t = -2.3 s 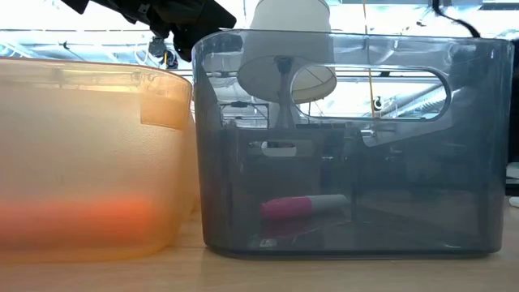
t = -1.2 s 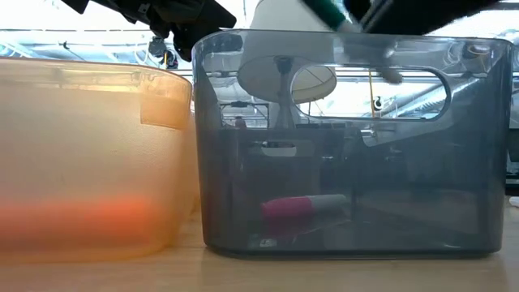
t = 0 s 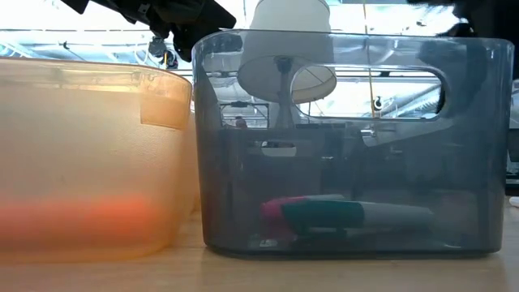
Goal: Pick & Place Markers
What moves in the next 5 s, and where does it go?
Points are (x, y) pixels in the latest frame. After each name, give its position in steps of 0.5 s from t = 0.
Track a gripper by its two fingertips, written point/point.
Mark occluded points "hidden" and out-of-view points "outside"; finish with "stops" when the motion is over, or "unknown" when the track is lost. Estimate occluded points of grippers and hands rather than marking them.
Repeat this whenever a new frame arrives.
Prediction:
green-capped marker: (357, 216) (357, 216) (357, 216) (357, 216) (357, 216) (357, 216) (357, 216) (357, 216) (357, 216) (357, 216) (373, 216)
green-capped marker: hidden hidden hidden hidden hidden hidden (393, 82) (362, 77) (342, 75) (373, 204) (388, 225)
robot's right gripper: (456, 106)/(442, 111) (420, 132)/(420, 131) (439, 183)/(442, 182) (442, 203)/(445, 202) (425, 193)/(426, 192) (380, 130)/(380, 131) (387, 87)/(386, 89) (360, 34)/(357, 37) (338, 73)/(331, 76) (345, 69)/(327, 79) (419, 117)/(408, 119)

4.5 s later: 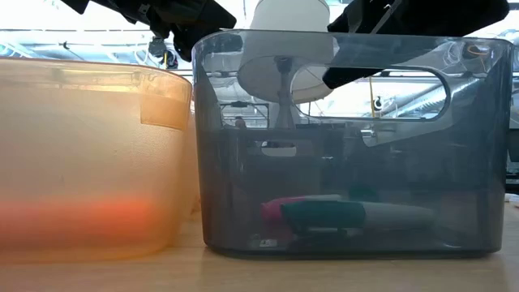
green-capped marker: (357, 216) (373, 216) stops
green-capped marker: (373, 204) (388, 225) stops
red-capped marker: hidden hidden hidden hidden hidden (402, 79) (363, 44) (355, 67) (359, 162) (365, 219) (365, 219)
robot's right gripper: (345, 69)/(327, 79) (419, 117)/(408, 119) (468, 171)/(469, 169) (483, 207)/(482, 204) (471, 199)/(471, 199) (396, 78)/(395, 80) (347, 27)/(344, 30) (339, 84)/(333, 87) (351, 73)/(331, 84) (489, 67)/(457, 86) outside

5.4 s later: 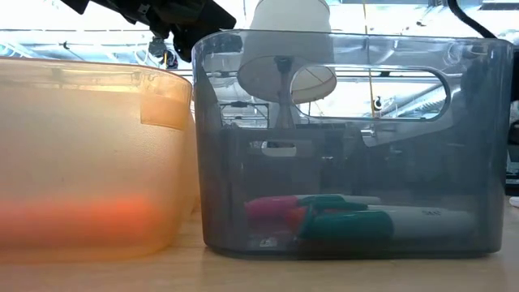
yellow-capped marker: (515, 202) (514, 202) (513, 203) (513, 203) (485, 167) (435, 80) (400, 45) (381, 119) (362, 194) (358, 209) (358, 209)
robot's left gripper: (240, 47)/(233, 26) (240, 46)/(234, 25) (240, 46)/(234, 26) (240, 46)/(234, 25) (240, 46)/(234, 25) (247, 53)/(242, 33) (248, 57)/(245, 39) (248, 57)/(244, 38) (237, 50)/(232, 29) (169, 18)/outside (157, 28)/(143, 5)
robot's right gripper: outside outside (502, 174)/(486, 180) outside outside (435, 20)/(430, 24) (339, 9)/(335, 13) (319, 97)/(312, 99) (342, 122)/(322, 129) (378, 45)/(354, 64) (405, 141)/(401, 139)

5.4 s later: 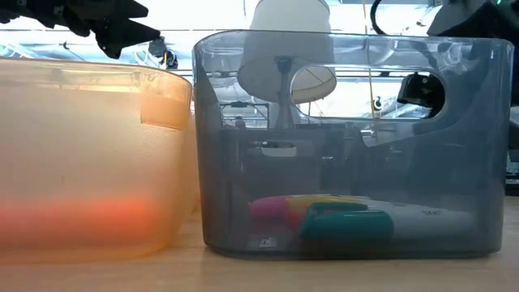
black-capped marker: hidden hidden hidden (384, 49) (358, 84) (337, 170) (332, 213) stops
robot's right gripper: (413, 183)/(408, 179) (424, 213)/(419, 206) (428, 213)/(427, 212) (396, 84)/(393, 86) (349, 53)/(346, 56) (344, 128)/(333, 131) (346, 113)/(331, 119) (371, 105)/(361, 108) (393, 159)/(388, 158) (357, 161)/(355, 158) (354, 185)/(355, 183)

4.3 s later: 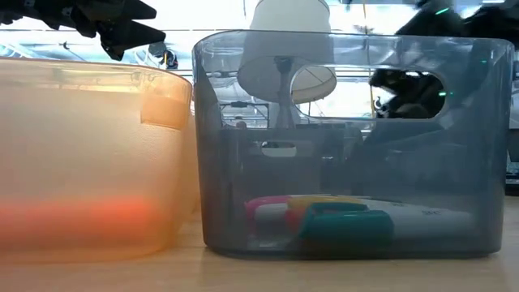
robot's right gripper: (361, 155)/(360, 150) (356, 172)/(356, 170) (361, 189)/(362, 191) (388, 168)/(382, 168) (392, 202)/(383, 196) (392, 216)/(391, 214) (359, 185)/(358, 185) (361, 79)/(359, 81) (310, 30)/(307, 33) (293, 103)/(285, 110) outside/(383, 25)

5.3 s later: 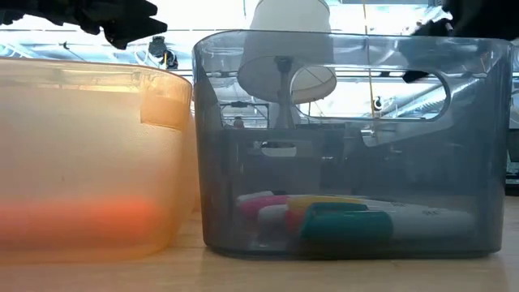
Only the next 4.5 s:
robot's left gripper: (168, 25)/(158, 10) (162, 51)/(150, 38) (143, 71)/(132, 58) (135, 84)/(122, 74) (136, 81)/(123, 70) (135, 84)/(123, 73) (136, 82)/(121, 71) (140, 110)/(131, 103) (140, 107)/(131, 99) (137, 89)/(125, 79)
robot's right gripper: (424, 62)/(406, 72) (467, 54)/(443, 72) (493, 27)/(463, 47) (510, 41)/(476, 59) (516, 27)/(481, 43) (445, 72)/(429, 81) (446, 73)/(429, 83) (445, 82)/(429, 90) (445, 85)/(429, 94) (446, 74)/(430, 83)

